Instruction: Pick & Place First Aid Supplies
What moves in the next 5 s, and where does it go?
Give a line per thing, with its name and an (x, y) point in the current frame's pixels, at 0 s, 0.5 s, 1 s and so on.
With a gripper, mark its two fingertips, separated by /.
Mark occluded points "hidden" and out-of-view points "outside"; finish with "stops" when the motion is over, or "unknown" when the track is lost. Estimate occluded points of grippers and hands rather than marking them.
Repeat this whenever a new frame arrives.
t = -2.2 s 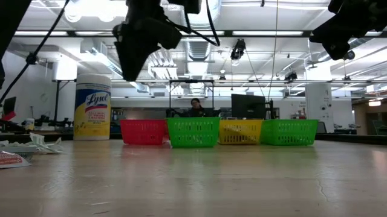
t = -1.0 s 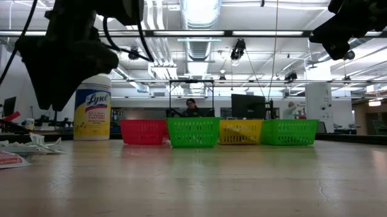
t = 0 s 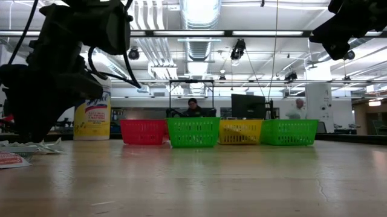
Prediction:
white bandage packet: (42, 146) (42, 145) (42, 145) (42, 146) (67, 110) (115, 51) (177, 14) (194, 46) (205, 83) (198, 106) (195, 122)
robot's left gripper: (29, 135)/(41, 137) (34, 136)/(45, 137) (38, 136)/(48, 138) (43, 137)/(45, 137) (58, 119)/(58, 119) (115, 44)/(115, 44) (165, 5)/(165, 5) (186, 36)/(186, 36) (197, 71)/(197, 71) (194, 94)/(194, 94) (190, 119)/(190, 119)

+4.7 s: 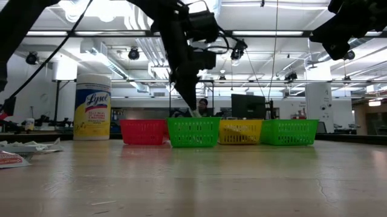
white bandage packet: (195, 115) (195, 127) (194, 136) (194, 140) stops
robot's left gripper: (191, 104)/(191, 104) (189, 124)/(189, 124) (189, 125)/(189, 125) (175, 110)/(177, 111) (132, 79)/(137, 78) (98, 73)/(108, 73) (68, 103)/(82, 104) (65, 118)/(82, 117) (60, 123)/(79, 123) (58, 133)/(78, 132) (61, 135)/(79, 134)

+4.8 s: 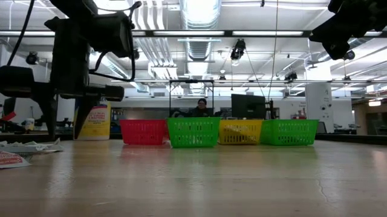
long cream bandage packet: (50, 145) (51, 146) (52, 147) (53, 148) (61, 139) (69, 130) (94, 111) (130, 86) (163, 71) (184, 71) (188, 83)
robot's left gripper: (60, 134)/(79, 134) (59, 137)/(76, 137) (60, 138)/(76, 138) (62, 144)/(72, 143) (69, 145)/(70, 145) (77, 130)/(77, 130) (103, 96)/(103, 96) (133, 76)/(133, 76) (172, 49)/(172, 49) (183, 53)/(183, 53) (187, 58)/(187, 58)

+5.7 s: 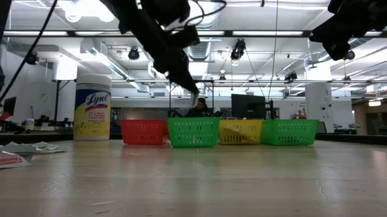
long cream bandage packet: (194, 99) (195, 125) (194, 133) (194, 137) stops
robot's left gripper: (193, 87)/(193, 87) (199, 120)/(199, 120) (199, 124)/(199, 124) (201, 116)/(200, 119) (172, 77)/(174, 76) (123, 69)/(129, 67) (90, 74)/(99, 74) (56, 88)/(69, 88) (18, 101)/(32, 101) (6, 129)/(20, 129) outside/(7, 139)

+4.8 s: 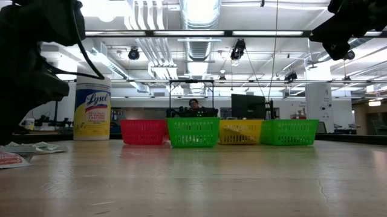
thin grey-white packet: (13, 146) (13, 148) (13, 148) (13, 148) (12, 148) (11, 148) (9, 144) (28, 98) (127, 53) (167, 71) (188, 93)
green and white packet: (46, 148) (47, 148) (47, 148) (47, 148) (50, 147) (53, 147) stops
robot's left gripper: outside/(6, 138) outside/(10, 143) outside/(6, 148) (0, 145)/(6, 145) outside/(4, 145) (3, 144)/(3, 144) (3, 137)/(3, 137) (28, 92)/(28, 92) (118, 53)/(118, 53) (161, 62)/(161, 62) (191, 80)/(191, 80)

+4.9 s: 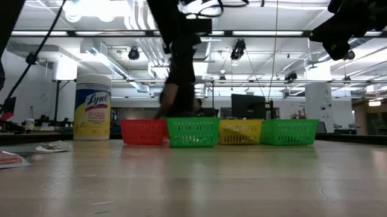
thin grey-white packet: (187, 89) (196, 115) (193, 131) (193, 135) (193, 137) stops
robot's left gripper: (189, 77)/(189, 77) (193, 105)/(193, 105) (186, 120)/(186, 120) (183, 123)/(183, 123) (185, 121)/(184, 123) (172, 87)/(173, 87) (137, 65)/(141, 61) (118, 59)/(123, 55) (81, 76)/(85, 75) (26, 91)/(33, 90) outside/(10, 117)

